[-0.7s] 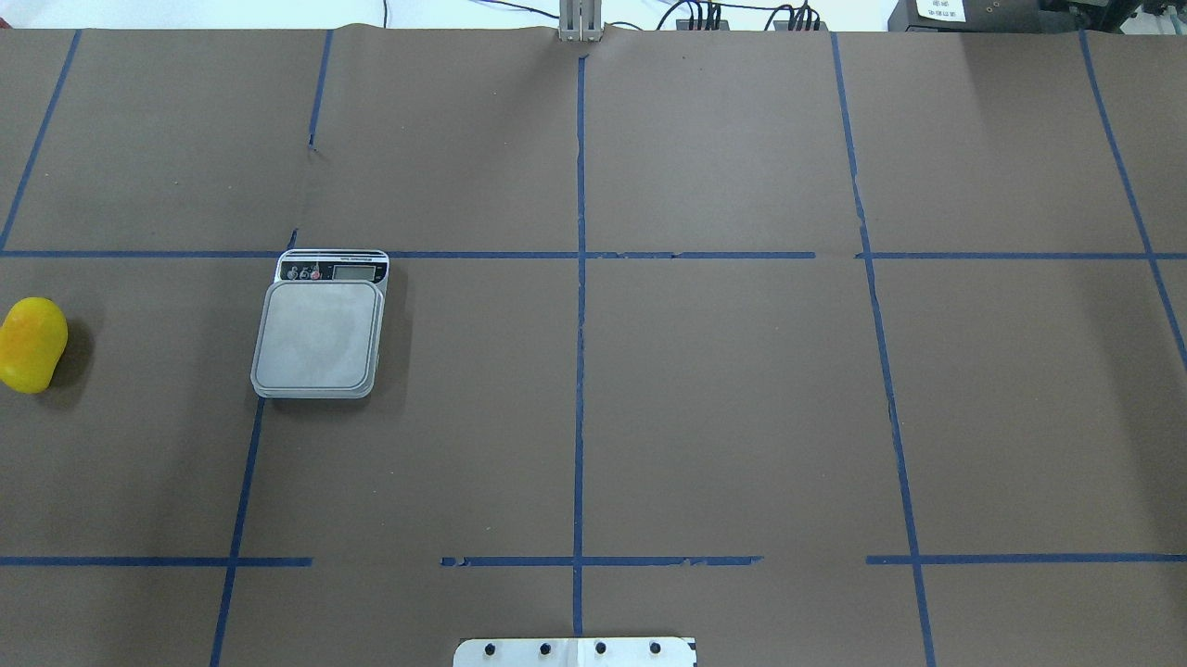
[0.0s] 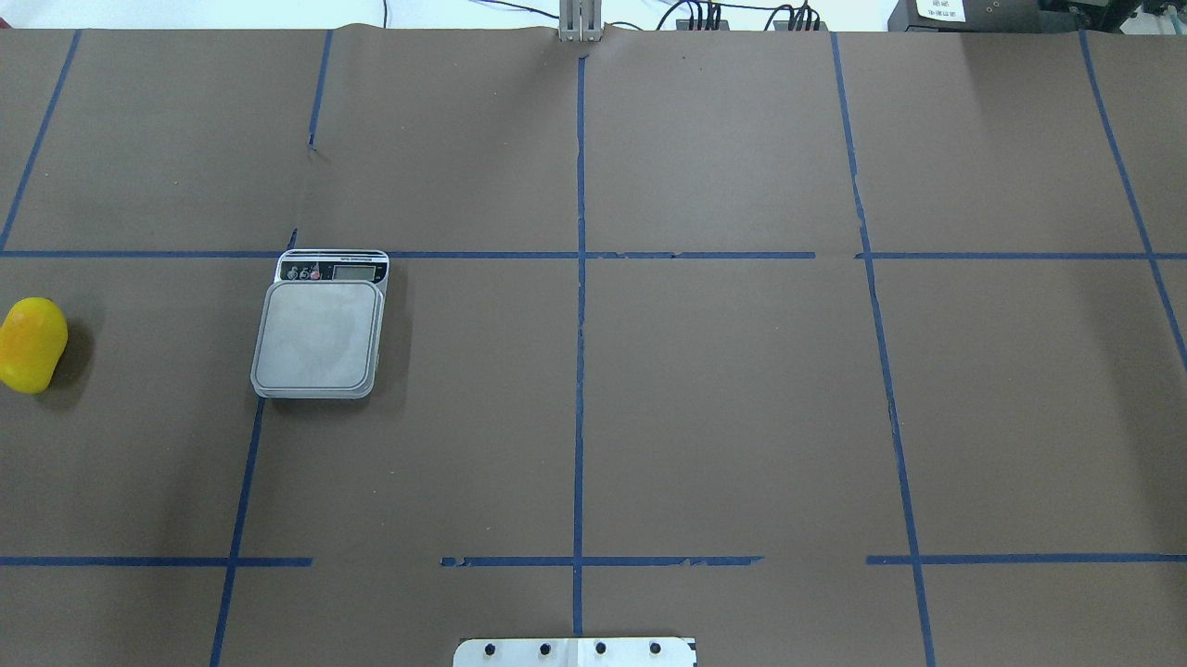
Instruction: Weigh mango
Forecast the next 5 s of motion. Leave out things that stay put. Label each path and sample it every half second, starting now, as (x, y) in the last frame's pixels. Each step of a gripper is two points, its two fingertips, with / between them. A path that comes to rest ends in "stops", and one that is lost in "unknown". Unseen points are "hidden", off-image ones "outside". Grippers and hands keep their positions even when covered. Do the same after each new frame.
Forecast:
yellow mango: (32, 345) (32, 345) (32, 345) (32, 345) (32, 345) (32, 344) (35, 331) (68, 281) (181, 251) (281, 296) (310, 312)
black robot gripper: outside outside outside (41, 327)/(0, 322) (58, 350)/(0, 346) (62, 361)/(0, 355) (65, 348)/(1, 342) (99, 299)/(32, 295) (214, 267)/(149, 267) (313, 310)/(252, 311) (344, 322)/(276, 328)

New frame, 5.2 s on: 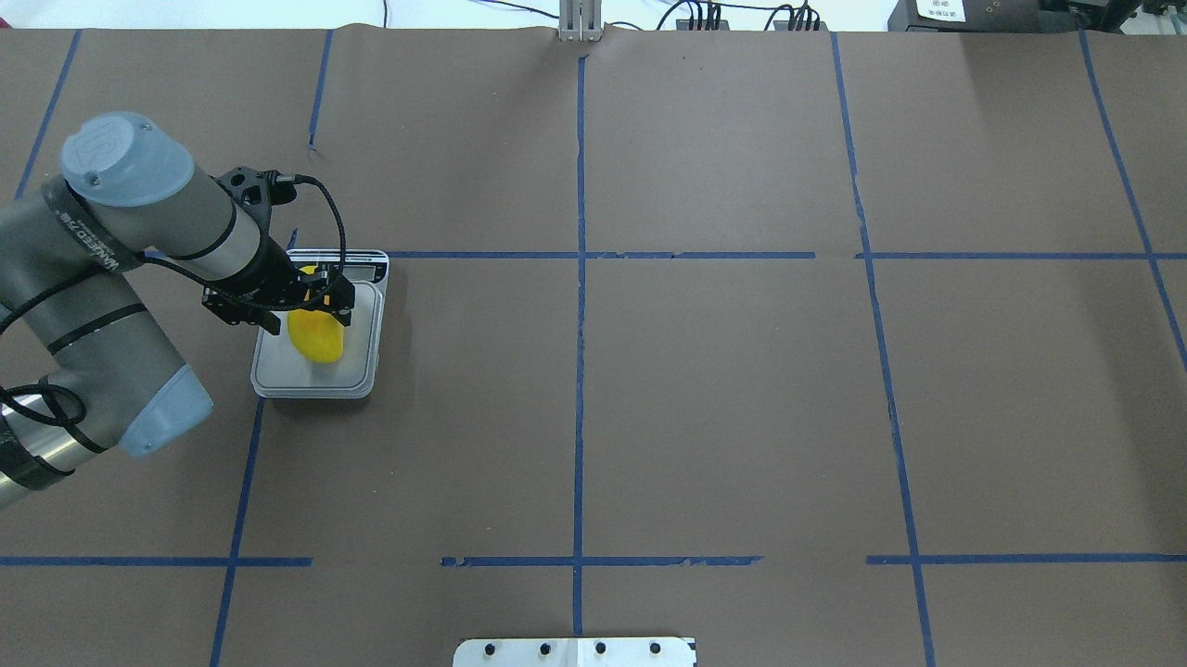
black robot gripper: (349, 322)/(276, 330) (298, 255)/(219, 264) (94, 187)/(37, 186) outside outside outside outside outside outside outside outside

